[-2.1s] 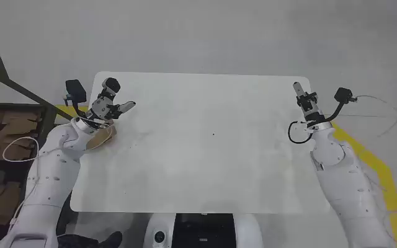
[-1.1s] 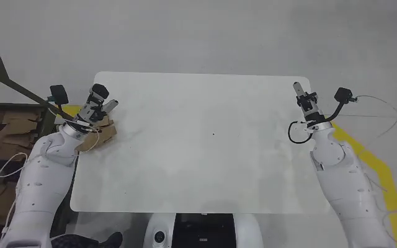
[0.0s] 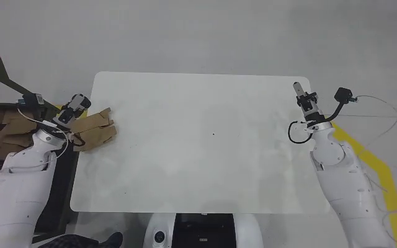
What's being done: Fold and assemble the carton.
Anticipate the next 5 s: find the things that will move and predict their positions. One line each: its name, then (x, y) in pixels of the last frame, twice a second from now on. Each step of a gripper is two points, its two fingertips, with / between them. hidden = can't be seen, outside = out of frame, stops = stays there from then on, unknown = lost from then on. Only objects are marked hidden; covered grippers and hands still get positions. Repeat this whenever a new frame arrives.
brown cardboard carton: (91, 130) (91, 130) (91, 130) (91, 130) (91, 130) (91, 130) (93, 120) (96, 108) (99, 97) (134, 103) (169, 109)
robot's left gripper: (85, 97)/(82, 96) (64, 109)/(55, 104) (41, 122)/(28, 112) (50, 137)/(40, 123) (65, 141)/(58, 125) (70, 136)/(66, 126) (69, 129)/(69, 128) (60, 112)/(60, 112) (80, 90)/(80, 90) (119, 80)/(119, 80) (159, 87)/(159, 87)

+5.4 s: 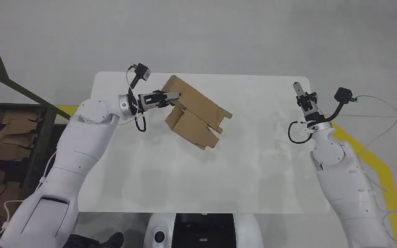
brown cardboard carton: (197, 114) (200, 118) (204, 121) (205, 123) (205, 123) (205, 123) (205, 123) (205, 123) (208, 122) (228, 104) (227, 105)
robot's left gripper: (181, 95)/(181, 95) (192, 104)/(193, 104) (192, 104)/(192, 104) (192, 104)/(192, 104) (192, 104)/(192, 104) (192, 104)/(192, 104) (192, 104)/(192, 104) (192, 104)/(192, 104) (190, 105)/(192, 103) (186, 106)/(189, 103) (188, 107)/(192, 105)
robot's right gripper: (295, 83)/(306, 92) (295, 83)/(306, 92) (295, 83)/(306, 92) (280, 93)/(291, 97) (246, 123)/(250, 118) (231, 132)/(229, 125) (223, 130)/(221, 127) (219, 131)/(219, 131) (222, 129)/(222, 129) (242, 114)/(242, 115) (238, 116)/(238, 116)

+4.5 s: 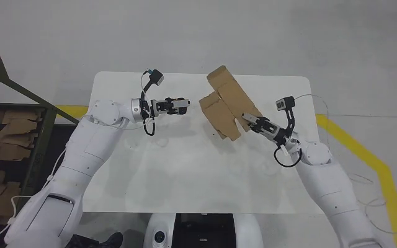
brown cardboard carton: (228, 104) (227, 105) (228, 103) (228, 100) (227, 99) (223, 98) (220, 109) (217, 129) (215, 145) (216, 147) (232, 126)
robot's left gripper: (186, 106)/(189, 103) (188, 107)/(192, 105) (203, 117)/(209, 115) (213, 115)/(216, 111) (217, 112)/(218, 109) (217, 110)/(217, 110) (206, 119)/(206, 119) (203, 143)/(203, 143) (200, 148)/(200, 148) (201, 149)/(201, 149) (195, 121)/(195, 122)
robot's right gripper: (242, 114)/(242, 115) (238, 116)/(238, 116) (236, 116)/(236, 116) (236, 113)/(236, 113) (237, 113)/(237, 113) (236, 113)/(234, 115) (265, 106)/(253, 112) (248, 123)/(239, 125) (235, 142)/(229, 139) (228, 138)/(227, 138) (246, 122)/(246, 122)

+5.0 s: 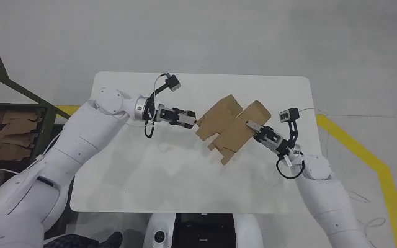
brown cardboard carton: (232, 126) (234, 122) (228, 120) (229, 118) (229, 119) (225, 126) (222, 133) (220, 134) (220, 131) (220, 129) (223, 128)
robot's left gripper: (195, 121)/(195, 122) (191, 113)/(191, 112) (201, 113)/(203, 113) (206, 112)/(208, 111) (206, 109)/(206, 109) (199, 114)/(199, 114) (202, 127)/(202, 127) (201, 122)/(201, 122) (201, 122)/(201, 121) (196, 116)/(195, 113) (192, 114)/(188, 108)
robot's right gripper: (246, 122)/(246, 122) (248, 121)/(248, 121) (240, 121)/(240, 121) (242, 120)/(242, 120) (245, 117)/(244, 120) (263, 117)/(254, 123) (258, 127)/(251, 123) (253, 138)/(247, 133) (243, 137)/(243, 137) (246, 135)/(246, 135) (248, 135)/(248, 135)

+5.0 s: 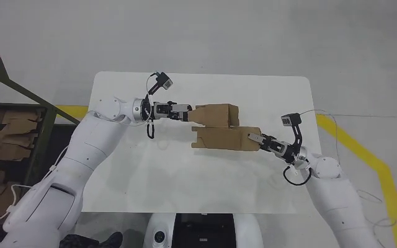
brown cardboard carton: (223, 128) (223, 127) (223, 127) (224, 127) (221, 126) (215, 126) (212, 129) (215, 135) (218, 137) (219, 138) (221, 139)
robot's left gripper: (192, 114)/(188, 108) (194, 111)/(188, 105) (199, 113)/(196, 108) (203, 112)/(204, 111) (205, 112)/(205, 112) (202, 111)/(202, 111) (204, 119)/(204, 119) (208, 124)/(208, 124) (209, 124)/(209, 124) stops
robot's right gripper: (248, 135)/(248, 135) (248, 134)/(248, 134) (248, 134)/(248, 134) (250, 134)/(250, 134) (251, 133)/(251, 133) (266, 129)/(256, 130) (266, 135)/(251, 129) (247, 137)/(235, 132) (238, 134)/(230, 131) (231, 134)/(225, 133) (227, 132)/(225, 132)

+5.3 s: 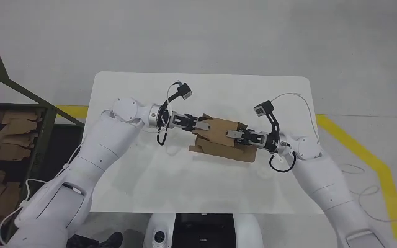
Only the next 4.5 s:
brown cardboard carton: (222, 139) (222, 138) (223, 138) (222, 137) (223, 138) (225, 136) (222, 140) (218, 144) (220, 139) (226, 132)
robot's left gripper: (210, 128)/(210, 128) (207, 126)/(207, 125) (205, 123)/(201, 121) (212, 122)/(205, 120) (218, 124)/(218, 125) (212, 116)/(212, 116) (206, 115)/(206, 114) (210, 117)/(211, 115) (209, 117)/(208, 114) (209, 123)/(208, 120)
robot's right gripper: (226, 133)/(226, 133) (226, 133)/(226, 133) (225, 131)/(225, 131) (224, 130)/(223, 130) (223, 130)/(223, 130) (228, 128)/(228, 128) (224, 132)/(224, 132) (219, 139)/(219, 139) (223, 133)/(223, 133) (228, 125)/(228, 125)

